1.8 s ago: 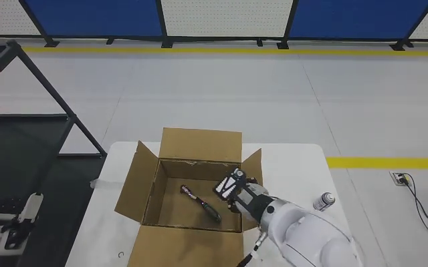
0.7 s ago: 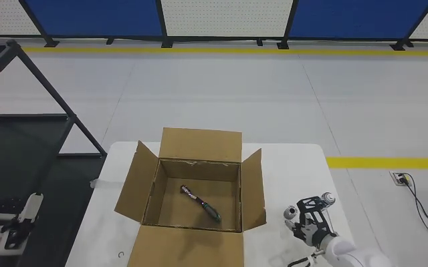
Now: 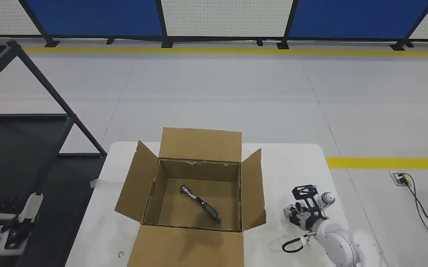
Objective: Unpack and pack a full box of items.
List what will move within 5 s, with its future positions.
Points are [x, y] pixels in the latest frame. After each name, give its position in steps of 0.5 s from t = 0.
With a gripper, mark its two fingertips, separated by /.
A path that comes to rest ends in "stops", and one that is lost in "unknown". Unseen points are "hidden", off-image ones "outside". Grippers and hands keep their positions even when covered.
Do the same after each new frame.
metal socket: [290, 213] [296, 197] [257, 166] [199, 181] [203, 191] stops
robot's right gripper: [285, 211]/[297, 209] [291, 195]/[301, 193] [247, 167]/[258, 157] [194, 182]/[200, 171] [199, 193]/[204, 184] [201, 193]/[208, 185] [200, 193]/[210, 181] [192, 181]/[202, 168] [229, 184]/[262, 151] [303, 198]/[347, 185] [315, 203]/[353, 202]

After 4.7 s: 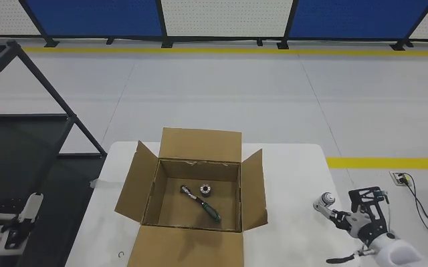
small spray can: [324, 202] [324, 198] [324, 194] [308, 172] [213, 172] [179, 186] [177, 197] [176, 199] [180, 198] [183, 196] [183, 196]
robot's right gripper: [317, 207]/[358, 200] [311, 199]/[347, 200] [316, 196]/[332, 197] [302, 171]/[312, 168] [209, 175]/[216, 164] [174, 189]/[179, 179] [175, 202]/[180, 193] [173, 206]/[180, 193] [165, 208]/[182, 177] [164, 195]/[183, 160] [188, 186]/[217, 141]

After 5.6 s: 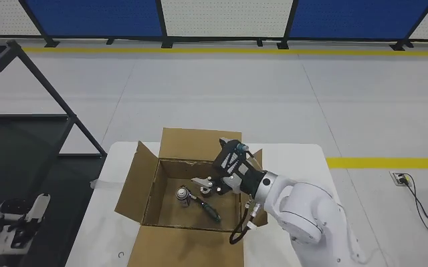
cardboard box: [192, 198] [192, 198] [193, 198] [194, 198] [194, 198] [194, 198] [193, 198] [193, 198] [193, 198] [193, 198] [196, 186]
robot's left gripper: [17, 201]/[47, 196] [76, 188]/[108, 193] [88, 190]/[123, 196] [103, 191]/[138, 201] [120, 199]/[154, 210] [123, 202]/[158, 211] [124, 203]/[159, 212] [112, 199]/[147, 209] [105, 235]/outside [116, 224]/[144, 256] [115, 203]/[144, 221]
robot's right gripper: [192, 181]/[224, 139] [252, 161]/[280, 137] [261, 165]/[285, 147] [257, 170]/[271, 169] [226, 186]/[239, 180] [202, 194]/[219, 190] [201, 197]/[221, 194] [202, 191]/[219, 187] [210, 177]/[223, 173] [220, 168]/[233, 166] [227, 156]/[243, 158]

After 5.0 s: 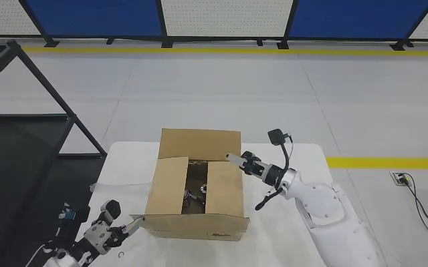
cardboard box: [196, 186] [196, 186] [196, 186] [196, 190] [195, 196] stops
robot's left gripper: [115, 203]/[144, 221] [117, 189]/[148, 198] [122, 185]/[152, 192] [124, 186]/[155, 193] [128, 186]/[158, 194] [126, 187]/[157, 190] [125, 189]/[157, 190] [122, 189]/[154, 189] [89, 190]/[119, 178] [84, 201]/[115, 189] [104, 210]/[119, 191]
robot's right gripper: [227, 156]/[243, 158] [237, 137]/[255, 147] [236, 136]/[251, 148] [231, 132]/[237, 146] [236, 141]/[235, 147] [232, 166]/[236, 166] [230, 171]/[234, 181] [229, 174]/[235, 188] [224, 174]/[232, 190] stops

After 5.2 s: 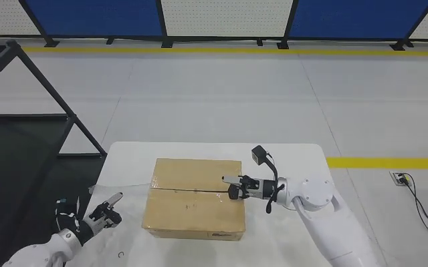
strip of clear tape: [121, 189] [121, 189] [121, 188] [121, 186] [121, 183] [119, 178] [117, 173] [116, 168] [117, 166] [118, 163] [122, 161]
robot's left gripper: [116, 216]/[120, 192] [119, 210]/[119, 183] [127, 200]/[119, 170] [125, 187]/[112, 160] [139, 189]/[128, 162] [128, 178]/[111, 153] [125, 176]/[106, 151] [123, 169]/[99, 145] [122, 164]/[90, 143] [122, 158]/[88, 137] [123, 153]/[85, 133]

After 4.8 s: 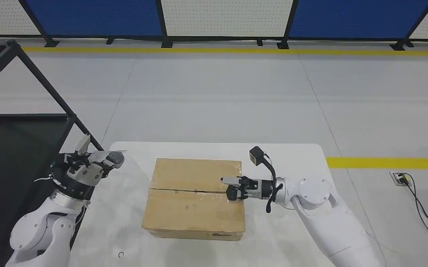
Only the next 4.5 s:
strip of clear tape: [119, 162] [128, 160] [136, 158] [144, 156] [157, 155] [169, 154] [188, 160] [201, 167] [203, 174] [205, 180]
robot's left gripper: [122, 155]/[85, 134] [126, 149]/[88, 130] [134, 147]/[97, 127] [150, 150]/[123, 134] [168, 151]/[147, 136] [190, 162]/[178, 151] [204, 169]/[200, 158] [219, 180]/[224, 173] [225, 181]/[234, 182] [233, 180]/[245, 186]
robot's right gripper: [222, 179]/[229, 192] [220, 181]/[228, 194] [220, 180]/[227, 193] [221, 176]/[227, 190] [222, 178]/[228, 191] [230, 173]/[232, 185] [234, 175]/[237, 189] stops

